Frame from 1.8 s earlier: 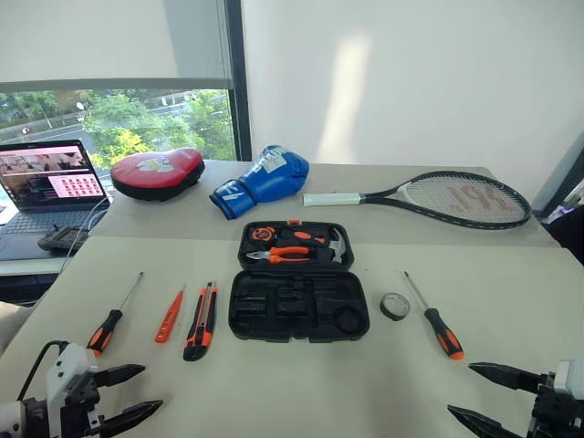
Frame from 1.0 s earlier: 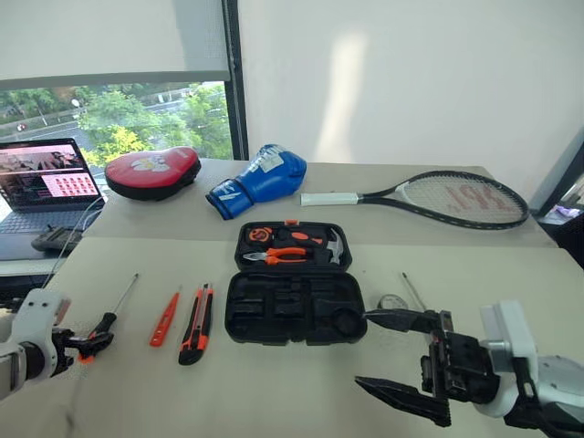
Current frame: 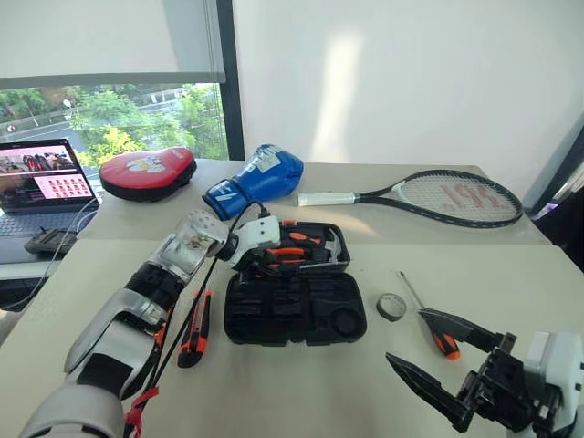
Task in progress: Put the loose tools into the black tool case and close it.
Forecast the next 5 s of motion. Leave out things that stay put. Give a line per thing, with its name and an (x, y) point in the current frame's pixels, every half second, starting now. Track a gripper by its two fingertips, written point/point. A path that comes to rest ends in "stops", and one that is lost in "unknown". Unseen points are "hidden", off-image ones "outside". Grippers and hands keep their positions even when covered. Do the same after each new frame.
black and orange screwdriver: (287, 268) (276, 276) (281, 282) (286, 289) (288, 289) (289, 288) (291, 289) (291, 289) (289, 288) (288, 288) (281, 289)
black and orange screwdriver: (431, 318) (434, 319) (438, 321) (442, 322) (443, 323) (443, 322) (445, 323) (445, 323) (444, 322) (441, 317) (330, 304)
orange voltage tester pen: (164, 321) (167, 319) (171, 318) (175, 316) (177, 316) (178, 317) (181, 317) (180, 317) (177, 318) (175, 319) (168, 320)
orange and black utility knife: (195, 328) (199, 327) (202, 326) (206, 324) (208, 324) (209, 324) (212, 324) (212, 324) (208, 326) (206, 327) (200, 328)
roll of black tape: (391, 307) (395, 308) (399, 309) (402, 310) (403, 310) (404, 311) (405, 311) (406, 311) (403, 310) (402, 310) (396, 309)
black tool case: (295, 286) (298, 287) (304, 289) (310, 292) (310, 291) (309, 290) (311, 290) (312, 290) (308, 290) (307, 290) (299, 289)
left gripper: (276, 266)/(281, 275) (262, 272)/(262, 281) (268, 278)/(268, 288) (275, 285)/(273, 294) (282, 271)/(282, 279) (293, 267)/(295, 273) (293, 269)/(295, 275) (273, 265)/(277, 288) (275, 293)/(279, 342) (279, 285)/(290, 330) (229, 284)/(242, 325)
right gripper: (419, 311)/(386, 354) (424, 320)/(387, 363) (435, 300)/(410, 347) (445, 279)/(432, 330) (444, 278)/(437, 333) (434, 287)/(426, 343) (425, 283)/(410, 333) (424, 291)/(425, 329) (427, 325)/(458, 344) (437, 327)/(454, 339) (346, 300)/(350, 314)

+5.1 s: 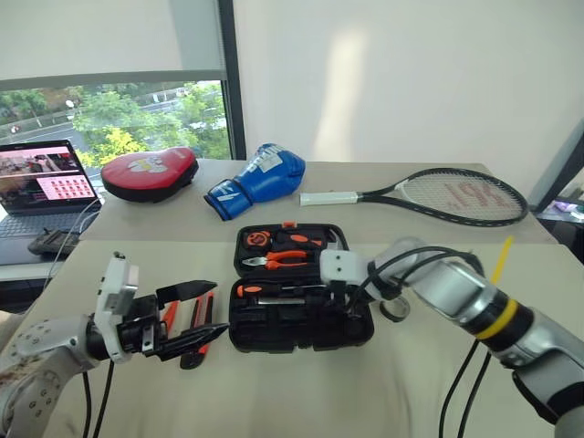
orange voltage tester pen: (166, 320) (163, 324) (161, 325) (161, 326) (161, 326) (161, 326) (158, 328) (160, 324) (173, 315) (241, 279) (268, 308)
left gripper: (217, 285)/(229, 325) (196, 294)/(210, 337) (196, 297)/(211, 341) (196, 298)/(211, 343) (196, 300)/(211, 344) (197, 300)/(213, 343) (196, 296)/(214, 335) (175, 303)/(200, 323) (158, 337)/(179, 328) (220, 287)/(226, 295) (248, 302)/(249, 314)
right gripper: (323, 294)/(324, 308) (316, 292)/(318, 305) (324, 289)/(322, 302) (327, 288)/(323, 300) (326, 288)/(324, 302) (316, 280)/(314, 288) (306, 290)/(303, 297) (306, 293)/(302, 307) (325, 272)/(314, 322) (341, 288)/(337, 347) (358, 302)/(348, 361)

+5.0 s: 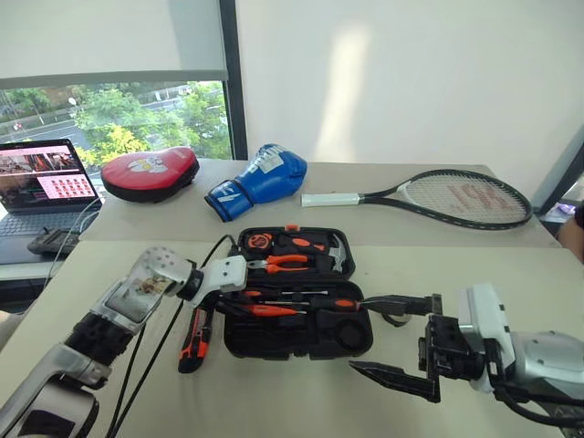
orange and black utility knife: (196, 333) (196, 333) (198, 331) (199, 330) (201, 328) (199, 329) (199, 329) (197, 330) (198, 329) (200, 324) (220, 302)
left gripper: (250, 304)/(250, 316) (249, 308)/(250, 320) (253, 313)/(255, 324) (263, 318)/(264, 327) (272, 323)/(274, 330) (276, 304)/(278, 310) (275, 287)/(277, 295) (273, 296)/(275, 302) (217, 247)/(227, 249) (193, 307)/(214, 313) (209, 305)/(224, 314)
right gripper: (359, 303)/(349, 362) (363, 304)/(350, 362) (366, 304)/(352, 361) (368, 304)/(355, 360) (370, 304)/(357, 359) (371, 305)/(359, 359) (371, 304)/(359, 358) (372, 304)/(359, 359) (364, 305)/(351, 360) (361, 301)/(352, 356) (366, 302)/(355, 355)

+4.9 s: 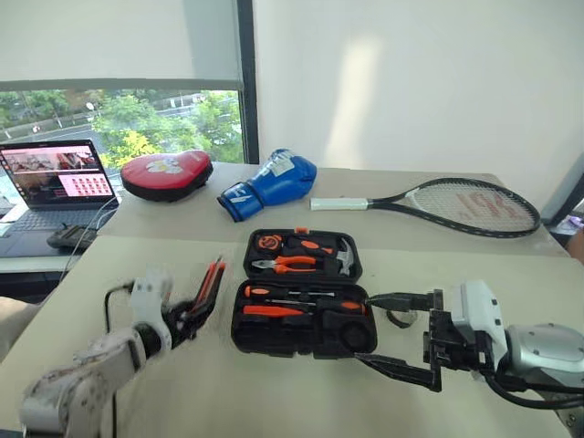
orange and black utility knife: (204, 296) (264, 320) (285, 332) (281, 333) (281, 334) (283, 336) (284, 338) (284, 338) (283, 338) (281, 338) (278, 338)
roll of black tape: (401, 314) (400, 313) (397, 311) (395, 310) (395, 311) (397, 312) (398, 312) (399, 312) (397, 311) (395, 310) (381, 296)
left gripper: (194, 302)/(214, 307) (248, 314)/(254, 333) (264, 321)/(264, 346) (258, 322)/(258, 346) (263, 310)/(264, 328) (274, 290)/(276, 301) (282, 304)/(285, 309) (279, 318)/(279, 325) (278, 316)/(282, 339) (280, 303)/(289, 352) (273, 306)/(284, 353)
right gripper: (364, 301)/(353, 354) (373, 306)/(358, 359) (377, 308)/(360, 361) (379, 308)/(362, 361) (380, 307)/(363, 360) (380, 305)/(364, 357) (381, 304)/(364, 355) (384, 296)/(363, 340) (391, 296)/(368, 329) (400, 302)/(375, 321) (380, 291)/(367, 302)

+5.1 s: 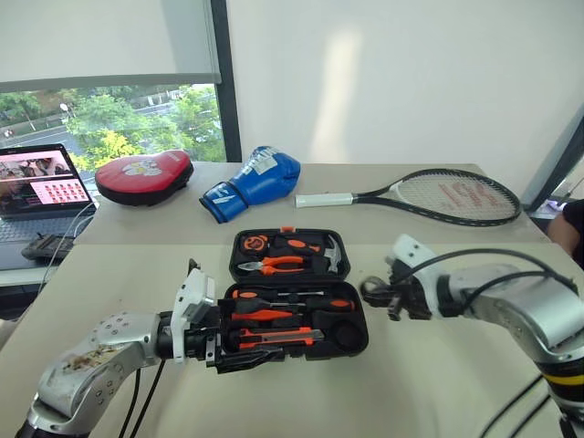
black and orange screwdriver: (276, 294) (283, 295) (284, 293) (276, 289) (277, 280) (282, 283) hidden hidden hidden hidden hidden
black and orange screwdriver: (307, 304) (313, 305) (313, 304) (304, 301) (305, 292) (310, 292) hidden hidden hidden hidden hidden
orange voltage tester pen: (266, 315) (271, 315) (273, 312) (263, 308) (265, 299) (271, 301) hidden hidden hidden hidden hidden
orange and black utility knife: (276, 338) (282, 338) (283, 335) (273, 331) (275, 321) (282, 323) hidden hidden hidden hidden hidden
roll of black tape: (375, 291) (358, 328) (353, 334) (342, 332) (344, 321) (351, 319) hidden hidden hidden hidden hidden
black tool case: (293, 296) (299, 296) (300, 294) (291, 291) (293, 273) (300, 282) (303, 305) (302, 309) (300, 297) (302, 291) (303, 287)
left gripper: (272, 306)/(284, 353) (253, 301)/(265, 346) (237, 264)/(257, 267) (252, 251)/(264, 246) (244, 228)/(248, 230) (229, 249)/(232, 254) (196, 290)/(206, 303) (255, 293)/(260, 299) (276, 290)/(281, 294) (281, 288)/(287, 292) (285, 287)/(290, 291)
right gripper: (376, 287)/(362, 297) (362, 322)/(351, 338) (354, 258)/(348, 266) (339, 247)/(335, 252) (347, 235)/(342, 240) (366, 250)/(361, 254) (404, 310)/(396, 330) (357, 344)/(351, 353) (340, 326)/(332, 333) (333, 316)/(320, 327) (327, 306)/(311, 318)

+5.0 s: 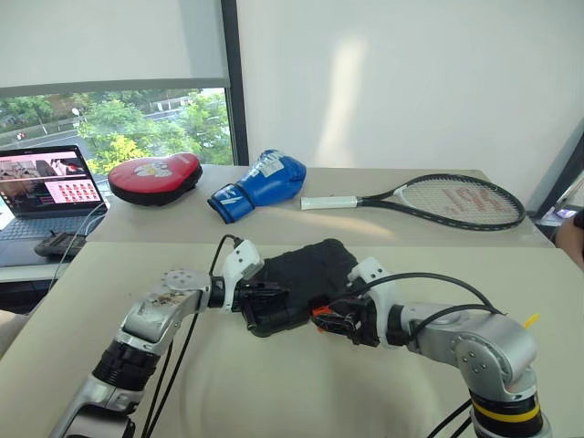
right gripper: (327, 306)/(311, 318) (326, 316)/(314, 326) (327, 317)/(312, 327) (331, 312)/(307, 330) (326, 315)/(309, 325) (324, 316)/(309, 323) (326, 316)/(313, 324) (327, 315)/(317, 322) (328, 315)/(321, 321) (326, 320)/(319, 325) (333, 328)/(325, 334)

